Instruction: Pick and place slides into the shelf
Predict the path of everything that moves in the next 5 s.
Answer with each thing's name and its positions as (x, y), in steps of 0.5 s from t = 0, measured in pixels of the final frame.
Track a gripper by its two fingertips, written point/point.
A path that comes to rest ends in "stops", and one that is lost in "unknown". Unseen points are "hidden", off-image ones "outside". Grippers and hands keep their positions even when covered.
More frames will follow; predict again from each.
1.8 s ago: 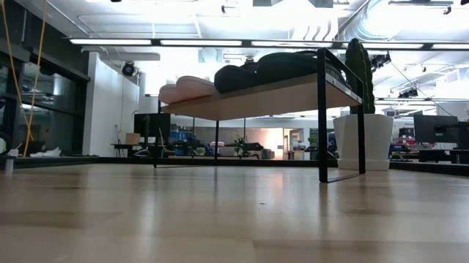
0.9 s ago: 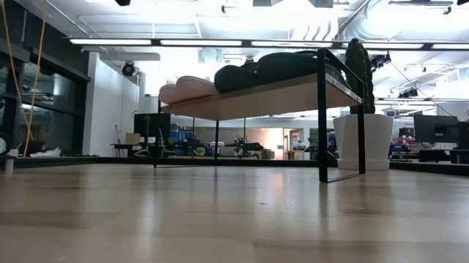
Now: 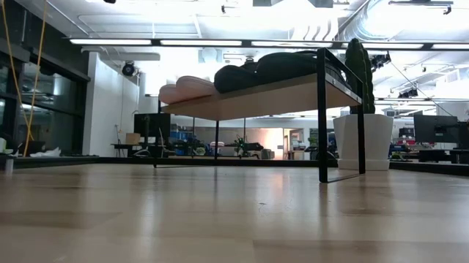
robot's left gripper: outside outside outside outside (129, 16)/(129, 16) (118, 23)/(118, 23) (110, 26)/(110, 26) (115, 54)/(115, 54) (114, 63)/(114, 63) (114, 67)/(114, 67) (114, 79)/(114, 79)
robot's right gripper: outside outside outside outside outside outside outside (383, 13)/(383, 13) (374, 52)/(374, 52) (372, 85)/(372, 85) (372, 85)/(372, 85)

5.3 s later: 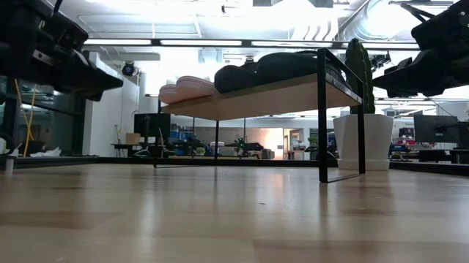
robot's left gripper: (121, 75)/(121, 75) (116, 61)/(116, 61) (117, 70)/(117, 70) stops

